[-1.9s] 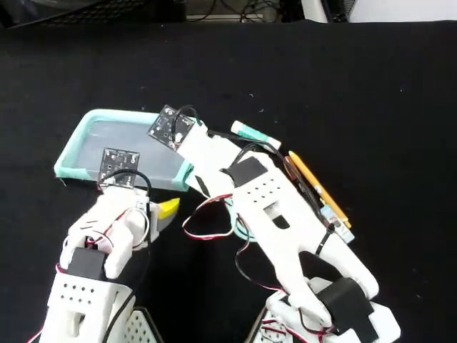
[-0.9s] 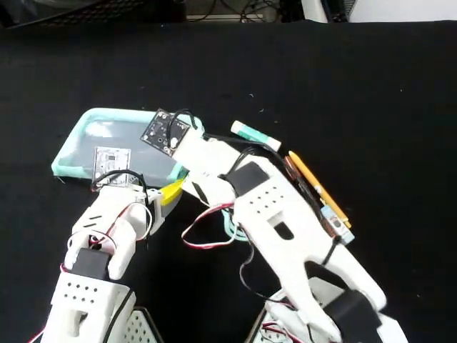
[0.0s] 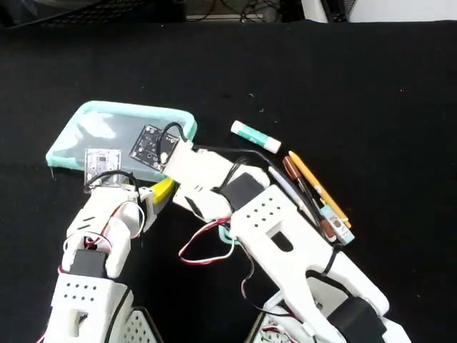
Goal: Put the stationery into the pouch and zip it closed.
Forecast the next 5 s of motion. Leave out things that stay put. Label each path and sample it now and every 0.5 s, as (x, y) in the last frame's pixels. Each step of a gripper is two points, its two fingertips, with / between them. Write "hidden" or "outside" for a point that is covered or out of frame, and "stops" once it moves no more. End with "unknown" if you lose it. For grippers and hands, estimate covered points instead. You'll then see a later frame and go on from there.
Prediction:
mint mesh zipper pouch: (122, 141) (134, 111) (239, 131) (234, 129) (216, 135) (191, 190) (178, 216) (155, 223) (156, 224) (151, 222) (166, 209)
green and white glue stick: (256, 136) (256, 136) (265, 145) hidden (257, 165) hidden (257, 165) stops
left gripper: (126, 176)/(174, 177) (131, 176)/(152, 171) (121, 174)/(134, 177) (112, 173)/(145, 174) (94, 165)/(129, 163) (55, 152)/(90, 141) (68, 163)/(107, 156) (77, 172)/(119, 174) (91, 179)/(133, 194) (102, 182)/(144, 180) (118, 185)/(148, 207)
right gripper: (171, 167)/(175, 161) (165, 169)/(169, 162) (171, 163)/(175, 157) (188, 127)/(193, 121) (208, 105)/(214, 99) (173, 156)/(179, 149) (161, 197)/(164, 190) (158, 224)/(159, 217) (159, 225)/(160, 218) (154, 231)/(155, 224) (149, 229)/(150, 222)

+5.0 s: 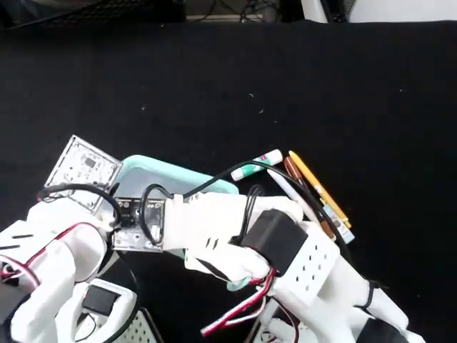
mint mesh zipper pouch: (166, 209) (161, 190) (162, 181) (161, 167) (159, 168) (157, 168) (153, 170) (153, 168) (175, 161) (204, 154) (206, 157)
left gripper: (118, 185)/(148, 207) (96, 186)/(134, 196) (106, 181)/(150, 186) (110, 180)/(158, 179) (126, 182)/(175, 190) (134, 178)/(180, 190) (131, 174)/(176, 180) (131, 171)/(176, 179) (127, 168)/(163, 175) (121, 164)/(146, 169) (98, 144)/(129, 142)
right gripper: (149, 229)/(150, 222) (159, 197)/(162, 190) (161, 183)/(165, 176) (166, 169)/(171, 162) (167, 169)/(172, 162) (168, 170)/(172, 163) (168, 172)/(172, 165) (168, 172)/(172, 166) (165, 179)/(169, 172) (161, 187)/(165, 180) (181, 194)/(185, 187)

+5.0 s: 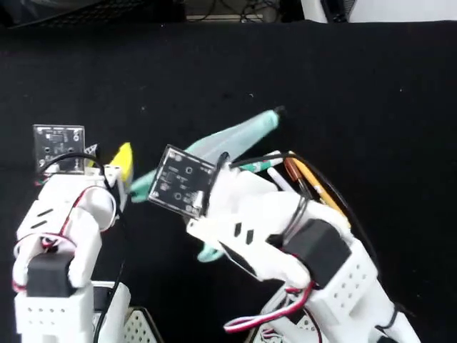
mint mesh zipper pouch: (206, 157) (190, 146) (185, 156) (185, 155) (200, 184) (202, 176) (194, 159) (193, 158) (189, 154) (183, 148) (177, 143)
left gripper: (98, 144)/(129, 142) (149, 186)/(174, 191) (120, 171)/(156, 190) (135, 174)/(172, 198) (153, 187)/(184, 204) (153, 194)/(186, 211) (153, 194)/(189, 209) (158, 187)/(194, 203) (161, 183)/(194, 198) (162, 182)/(192, 194) (163, 180)/(189, 190)
right gripper: (181, 194)/(185, 187) (181, 194)/(186, 188) (176, 194)/(180, 187) (175, 194)/(179, 187) (206, 214)/(211, 207) (206, 211)/(211, 204) (179, 179)/(184, 173) stops

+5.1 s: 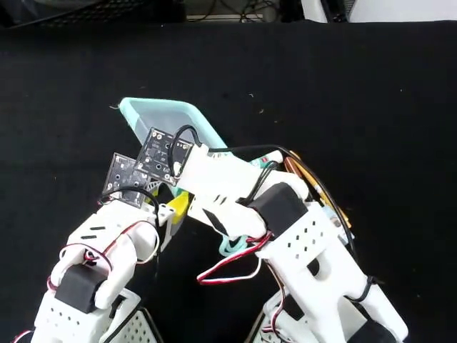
mint mesh zipper pouch: (176, 141) (188, 134) (198, 144) (195, 159) (193, 161) (194, 162) (194, 166) (192, 165) (170, 163) (162, 169) (161, 169)
left gripper: (164, 180)/(189, 189) (162, 178)/(175, 181) (157, 170)/(166, 175) (131, 165)/(139, 167) (115, 160)/(128, 161) (120, 153)/(150, 158) (130, 154)/(156, 157) (140, 156)/(152, 160) (120, 161)/(134, 164) (109, 167)/(120, 173) (108, 168)/(119, 174)
right gripper: (181, 180)/(185, 174) (192, 187)/(196, 181) (204, 204)/(209, 198) (214, 196)/(219, 191) (202, 174)/(207, 168) (199, 170)/(204, 165) (200, 176)/(205, 170) (202, 177)/(207, 171) (210, 174)/(215, 168) (208, 182)/(214, 176) (208, 183)/(214, 177)

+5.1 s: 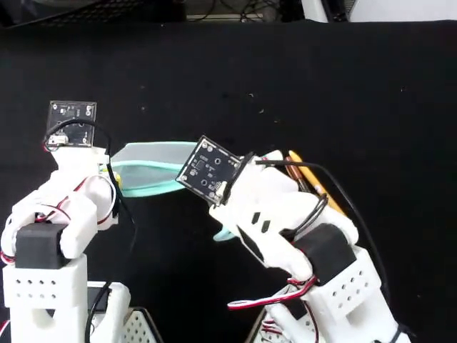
green and white glue stick: (257, 165) (257, 165) (257, 165) hidden (257, 165) (256, 168) (256, 170) (253, 174) (247, 180) (241, 189) (251, 195)
right gripper: (208, 183)/(214, 177) (210, 184)/(223, 170) (213, 183)/(238, 156) (233, 163)/(273, 131) (278, 149)/(314, 139) (271, 154)/(298, 150) (264, 159)/(282, 160) (258, 163)/(271, 168) (252, 166)/(265, 173) (241, 172)/(254, 176) (245, 175)/(259, 175)

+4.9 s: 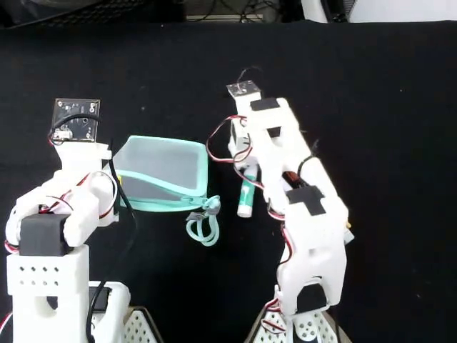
mint mesh zipper pouch: (160, 174) (161, 171) (161, 170) (161, 170) (161, 170) (161, 170) (161, 170) (160, 165) stops
green and white glue stick: (248, 191) (262, 212) (275, 240) (281, 247) (249, 232) (203, 212) (157, 193) (169, 178) (160, 169) (142, 163) (136, 161)
right gripper: (243, 170)/(257, 171) (251, 193)/(265, 190) (262, 221)/(275, 217) (266, 230)/(279, 223) (231, 221)/(244, 209) (182, 209)/(196, 190) (133, 197)/(148, 171) (147, 177)/(160, 156) (155, 176)/(173, 146) (160, 183)/(184, 139) (232, 155)/(270, 125)

